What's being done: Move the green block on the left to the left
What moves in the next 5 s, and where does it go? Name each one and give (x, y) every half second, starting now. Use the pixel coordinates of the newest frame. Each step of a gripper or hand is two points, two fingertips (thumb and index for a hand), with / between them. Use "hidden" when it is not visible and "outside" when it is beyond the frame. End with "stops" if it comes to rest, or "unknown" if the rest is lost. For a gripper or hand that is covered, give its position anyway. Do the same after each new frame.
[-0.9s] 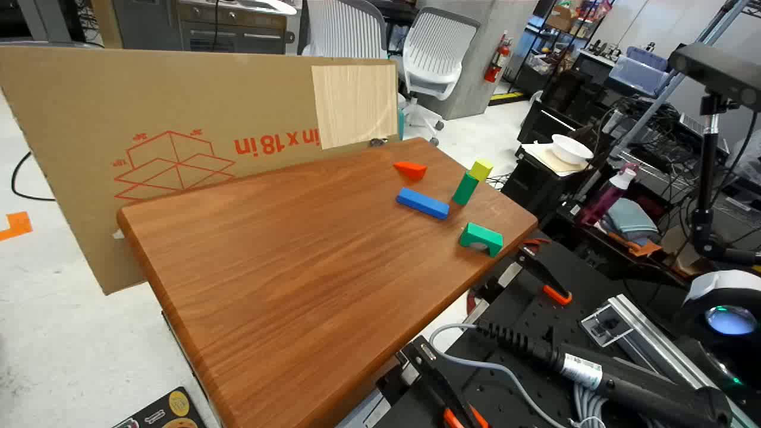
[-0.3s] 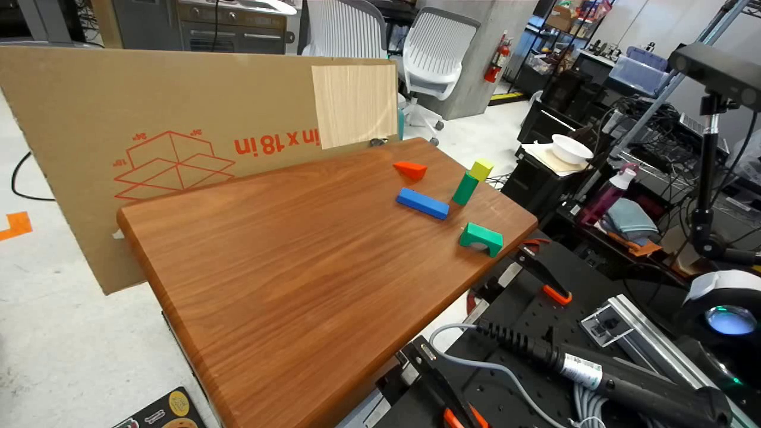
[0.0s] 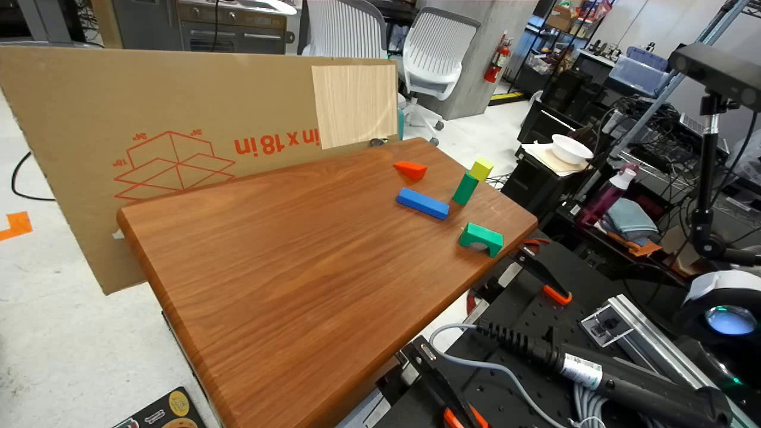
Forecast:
human hand: outside outside outside outside outside outside (750, 161)/(730, 175) (724, 176)/(707, 181) (708, 174)/(686, 180) (673, 177)/(655, 186) (685, 171)/(666, 179)
gripper: outside outside outside outside (555, 0)/(513, 3) (529, 92)/(491, 118) (555, 173)/(527, 207) (551, 218)/(529, 254) (537, 227)/(523, 264) (521, 228)/(508, 263) (499, 230)/(487, 264)

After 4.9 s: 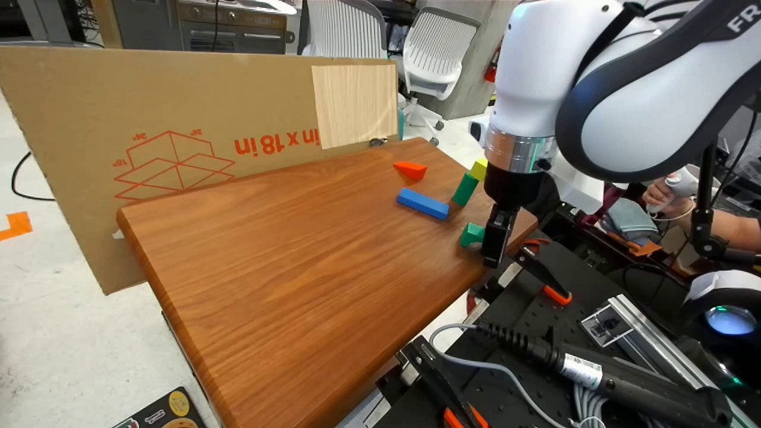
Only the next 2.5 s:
green arch block: (480, 239) (480, 242) (472, 237) (448, 227) (420, 231) (398, 237)
human hand: (669, 174)/(650, 184) (726, 164)/(709, 165) (743, 141)/(724, 155) (693, 136)/(677, 150) (715, 134)/(696, 148) (749, 132)/(727, 146)
gripper: (504, 230)/(491, 264) (488, 240)/(479, 264) (478, 241)/(473, 254) (458, 224)/(452, 236) (418, 235)/(410, 247) (407, 230)/(390, 249)

